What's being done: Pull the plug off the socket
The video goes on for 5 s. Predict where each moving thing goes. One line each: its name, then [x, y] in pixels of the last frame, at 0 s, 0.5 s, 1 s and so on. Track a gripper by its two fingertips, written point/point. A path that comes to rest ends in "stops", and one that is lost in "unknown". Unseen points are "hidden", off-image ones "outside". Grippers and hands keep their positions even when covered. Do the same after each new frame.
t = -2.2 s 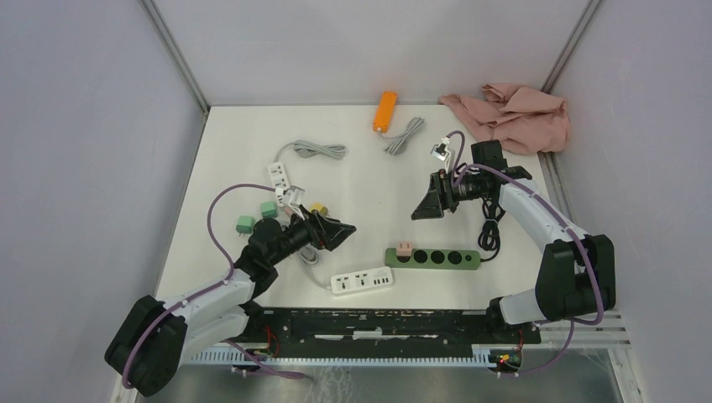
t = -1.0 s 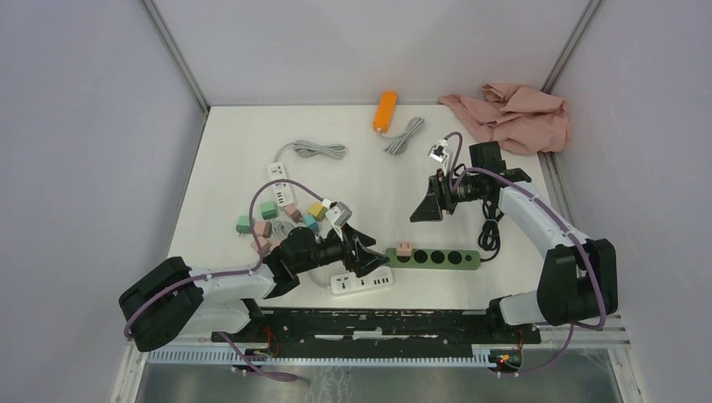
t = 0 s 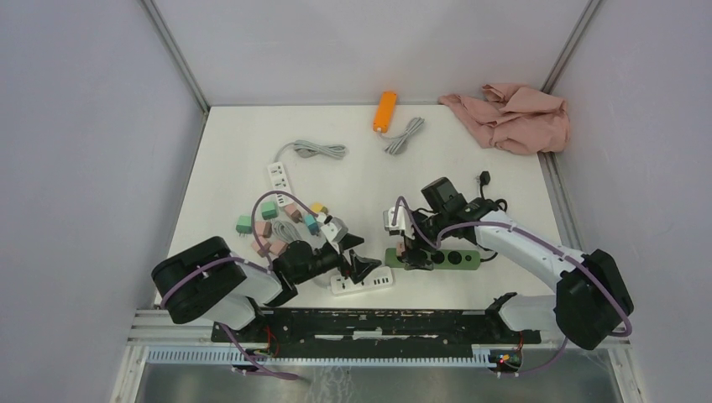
pink plug: [405, 249] [406, 251] [406, 252] [405, 247] [405, 245] [409, 241] [411, 239] [413, 236] stops
robot's left gripper: [365, 240]/[381, 260] [366, 236]/[381, 257] [368, 236]/[383, 254] [375, 232]/[391, 234] [385, 241]/[397, 238] [392, 245]/[400, 243] [396, 241]/[399, 240] [397, 236]/[401, 235] stops
robot's right gripper: [405, 268]/[401, 236] [402, 257]/[401, 249] [405, 254]/[405, 246] [405, 251]/[405, 243] [405, 251]/[405, 242] [409, 245]/[409, 237] [410, 243]/[411, 235] [413, 237]/[415, 229] stops

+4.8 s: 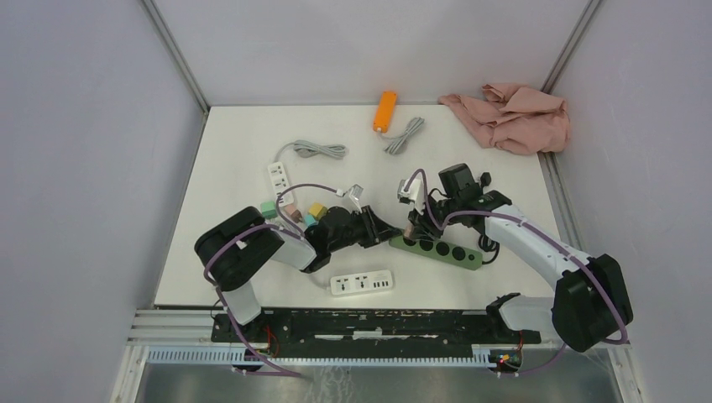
robot's left gripper: [395, 233]/[399, 232] [396, 233]/[400, 232] [397, 233]/[401, 232] [399, 232]/[402, 231] [399, 232]/[403, 231] [400, 229]/[404, 228] [400, 226]/[405, 225] [391, 228]/[396, 226] [384, 228]/[395, 224] [355, 227]/[372, 226] [337, 223]/[356, 227]
robot's right gripper: [409, 235]/[411, 228] [412, 238]/[413, 230] [413, 238]/[414, 230] [415, 237]/[416, 229] [416, 236]/[417, 228] [417, 234]/[418, 226] [416, 230]/[419, 222] [397, 248]/[398, 240] [411, 232]/[412, 225] stops

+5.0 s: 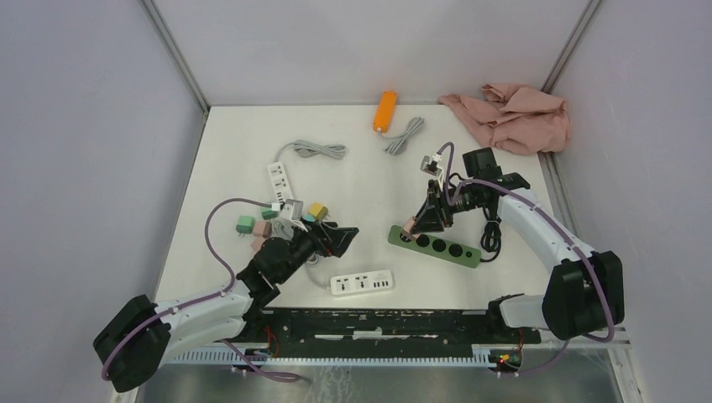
pink plug: [409, 226] [408, 226] [407, 226] [408, 227] hidden [382, 233] [338, 216] hidden hidden hidden [250, 200]
robot's left gripper: [337, 223]/[356, 227] [346, 227]/[362, 236] [365, 233]/[385, 246] [379, 228]/[403, 241] [401, 225]/[415, 231] [389, 230]/[403, 237] [322, 218]/[336, 217] [271, 209]/[282, 201] [260, 208]/[268, 196] [254, 209]/[269, 187] [275, 202]/[291, 186]

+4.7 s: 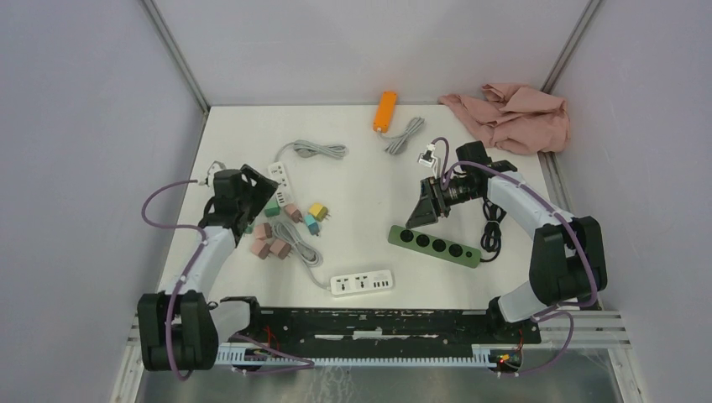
robot's left gripper: [260, 205]/[275, 184] [316, 202]/[331, 202] [310, 182]/[328, 190] [305, 176]/[326, 184] stops
robot's right gripper: [406, 225]/[412, 220] [418, 224]/[423, 210] [438, 197]/[456, 170] [453, 187]/[479, 162] [460, 183]/[490, 161] [460, 184]/[489, 164] stops

